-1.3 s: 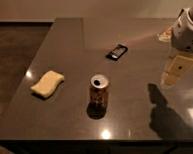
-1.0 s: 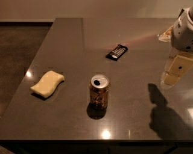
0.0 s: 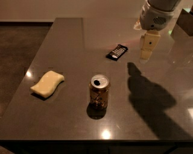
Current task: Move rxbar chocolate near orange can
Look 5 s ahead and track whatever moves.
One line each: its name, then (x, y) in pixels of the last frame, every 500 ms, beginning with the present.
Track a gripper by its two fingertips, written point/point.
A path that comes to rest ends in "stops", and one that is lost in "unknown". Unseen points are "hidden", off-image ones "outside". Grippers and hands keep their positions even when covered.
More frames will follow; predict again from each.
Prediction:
robot gripper: (135, 28)/(143, 62) (120, 26)/(131, 54) (112, 25)/(127, 48) (108, 25)/(128, 47) (109, 30)/(131, 49) (107, 33)/(131, 51) (106, 37)/(130, 53) (106, 41)/(129, 54) (110, 47)/(124, 55) (113, 47)/(121, 53) (115, 48)/(123, 54)

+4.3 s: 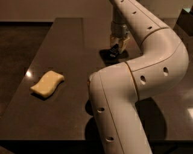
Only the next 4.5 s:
black chocolate rxbar: (115, 51) (117, 53) (119, 52) (117, 50) (115, 47) (113, 47) (114, 54) (117, 64) (118, 76) (116, 85)
robot gripper: (112, 46)/(120, 53) (115, 48)/(123, 54) (116, 47)/(123, 53) (117, 44)/(121, 50) (116, 41)/(120, 47) (115, 41)/(118, 47) (117, 47)/(120, 54) (120, 57)/(124, 65) (120, 69)/(124, 78) (117, 75)/(123, 86)

